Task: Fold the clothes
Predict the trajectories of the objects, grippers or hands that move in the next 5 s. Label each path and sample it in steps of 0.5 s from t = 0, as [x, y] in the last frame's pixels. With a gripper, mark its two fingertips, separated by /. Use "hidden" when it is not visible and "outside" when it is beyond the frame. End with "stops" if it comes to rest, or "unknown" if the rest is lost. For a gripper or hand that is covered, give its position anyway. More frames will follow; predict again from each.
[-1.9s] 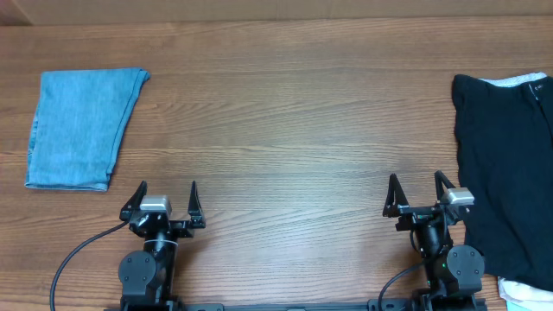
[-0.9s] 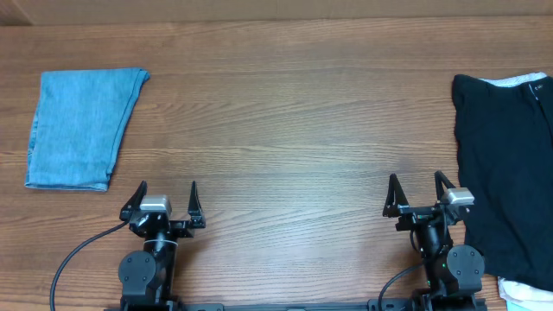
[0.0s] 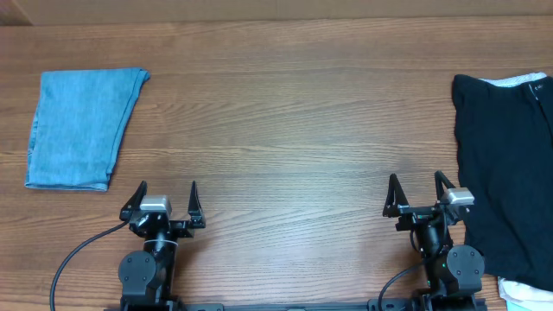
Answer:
black shorts: [517, 178] [517, 178] [517, 178] [517, 178] [517, 178] [517, 178] [517, 175] [516, 169] [373, 150] [326, 148] [324, 148]
robot's right gripper: [393, 176]/[436, 173] [395, 179]/[439, 178] [422, 113]/[475, 121] [471, 86]/[518, 106] [482, 65]/[521, 79] [467, 67]/[503, 76] [450, 83]/[481, 88] [506, 41]/[506, 41] [276, 64]/[276, 64] [199, 129]/[227, 111] [373, 88]/[415, 98]

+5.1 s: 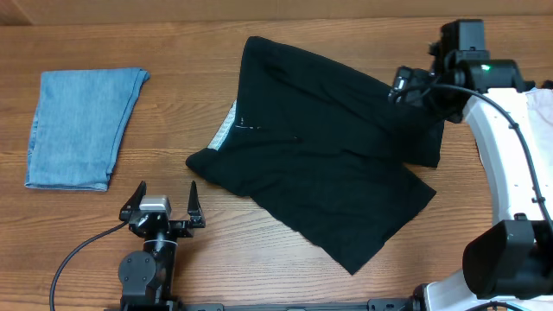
black shorts: [323, 149] [323, 149] [323, 149] [323, 149] [328, 144] [332, 141] [333, 141] [337, 142] [349, 147] [354, 149] [354, 149]
robot's left gripper: [145, 183]/[191, 182] [150, 165]/[200, 173] [184, 116]/[223, 117] [186, 115]/[225, 115] [185, 114]/[223, 114] [183, 102]/[222, 105] [156, 96]/[196, 97] [156, 96]/[196, 97] [156, 96]/[196, 97] [196, 123]/[212, 122] [222, 171]/[234, 170]
robot's right gripper: [392, 95]/[434, 108] [417, 118]/[434, 127] [408, 122]/[427, 133] [407, 132]/[412, 135] [426, 92]/[426, 92] [451, 68]/[452, 69] [446, 91]/[483, 117] [418, 179]/[446, 206] [435, 199]/[435, 199] [450, 146]/[480, 174] [443, 143]/[473, 171]

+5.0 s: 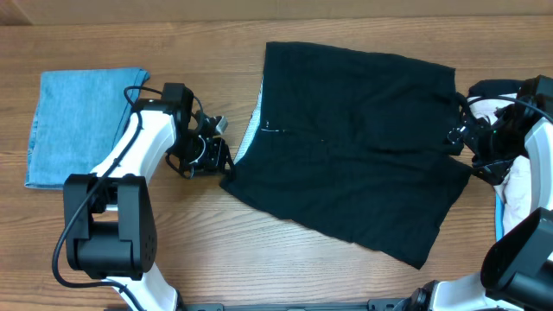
black shorts: [354, 149] [354, 151] [351, 157] [350, 158] [347, 158] [344, 159] [340, 159] [324, 158] [308, 157] stops
robot's left gripper: [222, 171]/[234, 170] [227, 190]/[228, 190] [218, 206]/[244, 198] [242, 129]/[258, 129] [249, 146]/[265, 146] [261, 152]/[261, 152] [250, 144]/[250, 144] [222, 147]/[222, 147] [193, 125]/[228, 114] [251, 102]/[251, 102] [249, 120]/[249, 120]
robot's right gripper: [443, 143]/[473, 171] [444, 141]/[473, 170] [444, 141]/[474, 170] [444, 140]/[474, 169] [444, 140]/[474, 169] [444, 140]/[474, 169] [445, 140]/[475, 169] [445, 141]/[475, 169] [435, 134]/[461, 155] [391, 131]/[391, 131] [407, 136]/[407, 136]

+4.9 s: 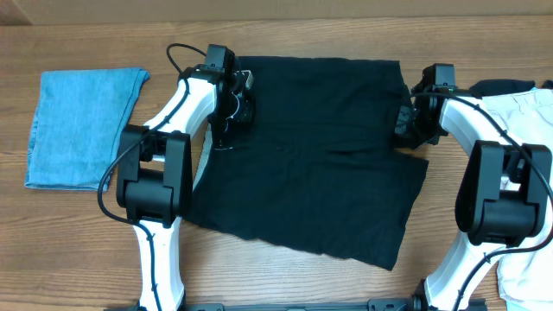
robot's left gripper: [249, 120]/[249, 120] [233, 42]/[236, 42] [250, 59]/[250, 59] [238, 55]/[241, 55] [189, 72]/[189, 72] [183, 156]/[192, 155] [183, 159]/[220, 152] [175, 152]/[217, 142] [156, 187]/[195, 170] [182, 218]/[203, 207] [194, 209]/[195, 209]
robot's right gripper: [404, 136]/[404, 136] [404, 88]/[412, 91] [389, 78]/[389, 78] [388, 58]/[395, 62] [450, 102]/[459, 109] [428, 192]/[436, 198] [384, 245]/[403, 268] [379, 224]/[392, 243] [390, 218]/[407, 234] [391, 223]/[409, 240] [379, 258]/[381, 261]

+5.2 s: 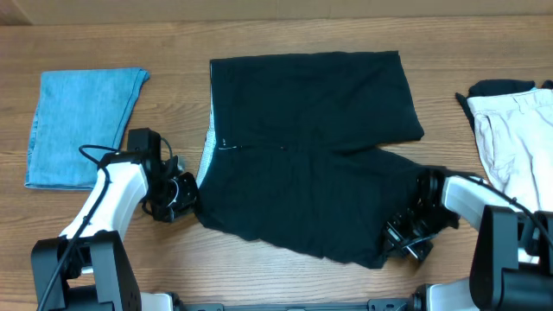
black shorts: [311, 156] [310, 136] [305, 104] [313, 98] [312, 98] [311, 97] [311, 97] [313, 108] [313, 129] stops
robot's left gripper: [198, 208]/[199, 208] [196, 180]/[197, 180] [183, 107]/[183, 107] [203, 77]/[203, 77] [197, 75]/[205, 72] [196, 61]/[196, 61] [239, 112]/[239, 112] [238, 130]/[238, 130] [223, 134]/[223, 134] [149, 115]/[187, 99] [147, 116]/[189, 99]
robot's right gripper: [382, 255]/[382, 255] [396, 207]/[396, 207] [408, 131]/[408, 132] [410, 89]/[410, 89] [391, 81]/[400, 87] [398, 60]/[400, 62] [371, 107]/[371, 107] [369, 142]/[369, 142] [370, 156]/[370, 156] [290, 120]/[290, 120] [285, 131]/[285, 131]

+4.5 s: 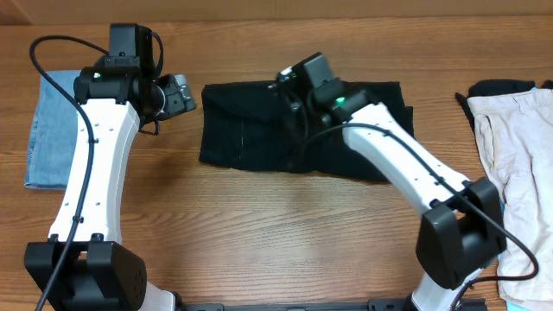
robot's right gripper: [290, 120]/[290, 120] [285, 131]/[285, 131] [294, 87]/[294, 87] [324, 87]/[324, 87] [320, 126]/[320, 126] [357, 71]/[357, 71] [363, 108]/[363, 107] [360, 88]/[360, 88] [383, 86]/[383, 86] [387, 96]/[387, 96] [373, 102]/[373, 102]

